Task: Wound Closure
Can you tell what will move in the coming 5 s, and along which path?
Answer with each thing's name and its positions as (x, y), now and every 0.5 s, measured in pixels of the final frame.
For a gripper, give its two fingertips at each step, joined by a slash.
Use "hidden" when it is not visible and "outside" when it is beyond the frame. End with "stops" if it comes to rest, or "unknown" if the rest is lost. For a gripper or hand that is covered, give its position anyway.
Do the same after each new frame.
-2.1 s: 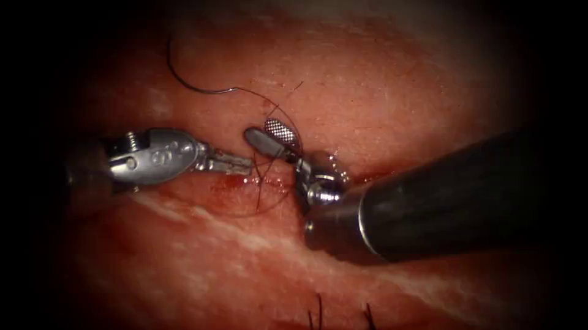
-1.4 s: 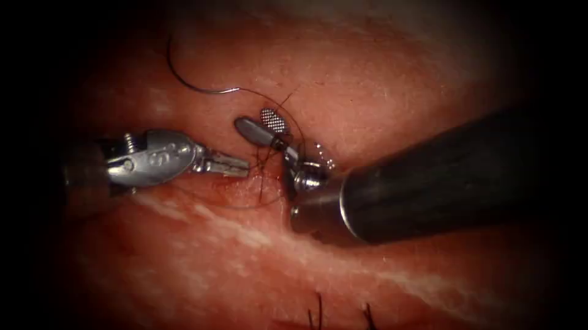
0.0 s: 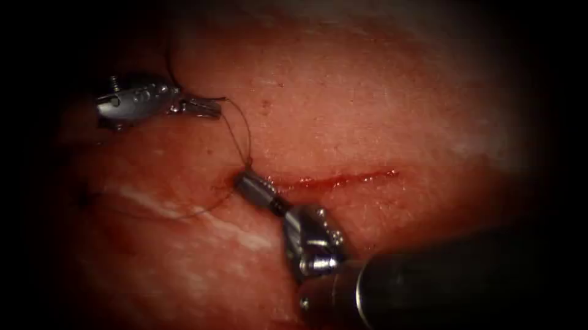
curved suture needle: (187, 83) (224, 51) (221, 41) (218, 38) (215, 34) stops
thin black suture thread: (216, 170) (221, 160) (216, 151) (226, 141) (236, 130) (242, 129) (242, 133) stops
short black thread piece: (254, 188) (248, 217) (258, 242) (262, 246) (267, 250) (271, 252) stops
left gripper: (221, 106)/(220, 116) (231, 78)/(229, 84) (232, 62)/(231, 68) (227, 57)/(225, 63) (223, 52)/(220, 59) (218, 52)/(216, 61) (218, 64)/(216, 75) (217, 73)/(214, 84) (219, 78)/(216, 90) (221, 79)/(218, 93) (221, 81)/(219, 95)
right gripper: (236, 178)/(243, 171) (231, 209)/(238, 204) (237, 227)/(244, 221) (252, 240)/(264, 217) (267, 252)/(283, 214) (286, 239)/(306, 192) (249, 198)/(272, 155) (218, 186)/(240, 144) (201, 180)/(224, 138) (193, 177)/(216, 135) (188, 174)/(208, 135)

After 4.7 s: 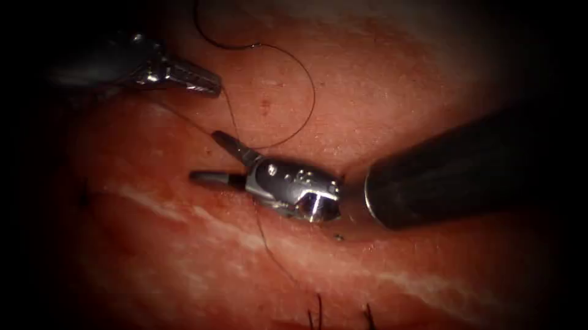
thin black suture thread: (243, 136) (243, 136) (275, 94) (270, 91) (252, 126) (229, 178) (224, 182) (215, 185) (203, 185) (209, 182) (211, 183)
left gripper: (221, 80)/(219, 93) (221, 82)/(219, 95) (220, 78)/(218, 91) (215, 72)/(212, 117) (216, 119)/(214, 201) (252, 211)/(250, 277) (289, 244)/(284, 279) (251, 273)/(242, 304) (151, 270)/(130, 320) (178, 212)/(147, 315) (264, 223)/(234, 329)
right gripper: (190, 176)/(213, 134) (187, 173)/(205, 137) (204, 164)/(218, 137) (294, 216)/(315, 171) (392, 275)/(414, 225) (399, 296)/(424, 248) (373, 302)/(399, 251) (372, 300)/(397, 250) (368, 299)/(392, 248) (361, 301)/(385, 249) (360, 303)/(384, 250)

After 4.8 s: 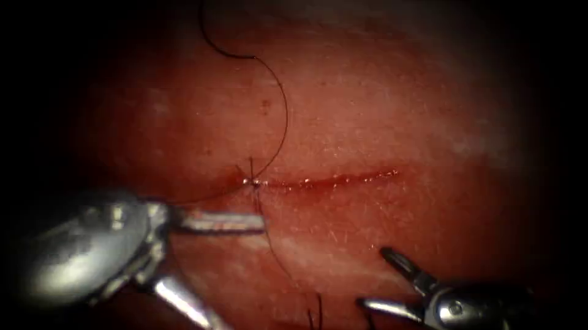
thin black suture thread: (211, 183) (210, 183) (209, 183) (209, 186) (212, 201) (214, 207) stops
short black thread piece: (273, 252) (273, 252) (273, 252) (273, 252) (273, 252) (272, 252) (269, 252) (267, 252) (261, 248) (253, 243) (246, 238)
left gripper: (264, 223)/(234, 329) outside outside outside (289, 169)/(262, 257) (292, 192)/(270, 263) (296, 232)/(283, 274) (300, 272)/(296, 285) (287, 264)/(284, 272) (268, 245)/(266, 253) (250, 225)/(248, 235)
right gripper: (359, 303)/(383, 250) (360, 303)/(384, 250) (361, 304)/(385, 250) (361, 304)/(385, 250) (356, 304)/(380, 250) (354, 303)/(378, 250) (354, 303)/(377, 249) (353, 303)/(377, 249) (321, 286)/(341, 233) (281, 266)/(296, 213) (241, 246)/(252, 193)

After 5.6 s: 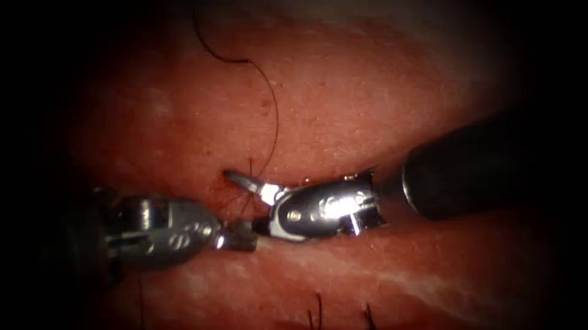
thin black suture thread: (213, 205) (213, 205) (209, 207) (206, 208) (202, 209) (202, 209) (202, 209) stops
short black thread piece: (248, 245) (255, 248) (233, 264) (211, 281) (188, 298) hidden (153, 76) (142, 91) stops
left gripper: (257, 239)/(254, 248) (266, 243)/(264, 253) (245, 259)/(240, 271) (223, 276)/(217, 289) (201, 292)/(194, 307) (121, 110)/(117, 121) (182, 67)/(180, 80) (175, 74)/(171, 109) (147, 32)/(139, 91) (177, 31)/(174, 73) (190, 32)/(191, 69)
right gripper: (221, 226)/(224, 173) (208, 215)/(212, 163) (239, 236)/(245, 184) (270, 257)/(278, 204) (301, 278)/(311, 225) (297, 277)/(306, 224) (293, 280)/(300, 226) stops

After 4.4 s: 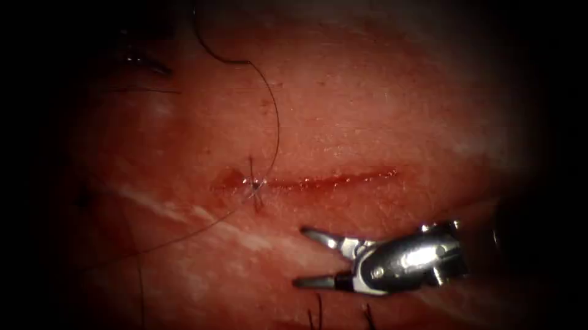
curved suture needle: (211, 49) (211, 50) (209, 51) (198, 54) (268, 64) (291, 86) (296, 97) (295, 110) (300, 124) (311, 132) (330, 146)
thin black suture thread: (202, 211) (202, 213) (205, 215) (221, 215) (303, 217) (345, 225) (354, 229) (361, 237) (368, 243) (366, 245) (353, 254)
left gripper: (175, 30)/(171, 73) (187, 32)/(188, 70) (198, 36)/(201, 66) (198, 51)/(202, 60) (277, 61)/(280, 72) (302, 82)/(306, 93) (307, 92)/(311, 103) (307, 105)/(311, 117) (311, 118)/(315, 131) (311, 120)/(314, 147) (301, 112)/(303, 193)
right gripper: (293, 283)/(300, 229) (293, 283)/(299, 229) (296, 282)/(303, 227) (314, 278)/(326, 223) (428, 268)/(460, 207) (367, 236)/(408, 173) (307, 192)/(344, 147) (315, 159)/(346, 123) (324, 138)/(349, 112) (343, 135)/(352, 123) (363, 147)/(367, 136)

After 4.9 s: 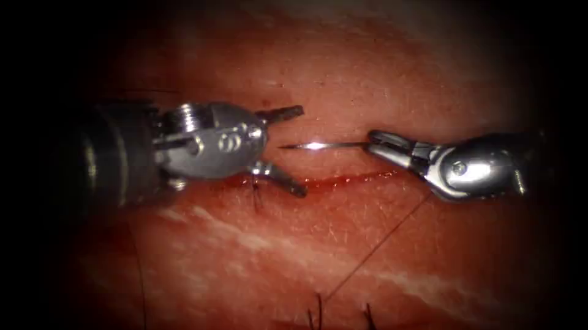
curved suture needle: (333, 145) (320, 150) (307, 155) (294, 160) (297, 160) (301, 161) (326, 168) (336, 173) (335, 175) (338, 175) (375, 177)
thin black suture thread: (354, 255) (348, 252) (341, 250) (335, 248) (315, 260) (299, 270) (299, 270) (274, 263) (274, 261) (280, 258) (300, 236)
left gripper: (302, 110)/(304, 193) (297, 119)/(296, 192) (291, 129)/(289, 192) (286, 138)/(281, 191) (293, 155)/(289, 182) (303, 170)/(298, 177) (332, 174)/(329, 183) (344, 183)/(341, 191) (344, 185)/(341, 193) (335, 180)/(333, 195) (292, 162)/(299, 219)
right gripper: (366, 146)/(369, 135) (353, 154)/(356, 142) (340, 163)/(342, 149) (327, 171)/(328, 157) (325, 187)/(334, 145) (328, 196)/(345, 132) (320, 191)/(353, 129) (317, 163)/(338, 130) (318, 163)/(345, 126) (331, 159)/(340, 143) (370, 166)/(377, 150)

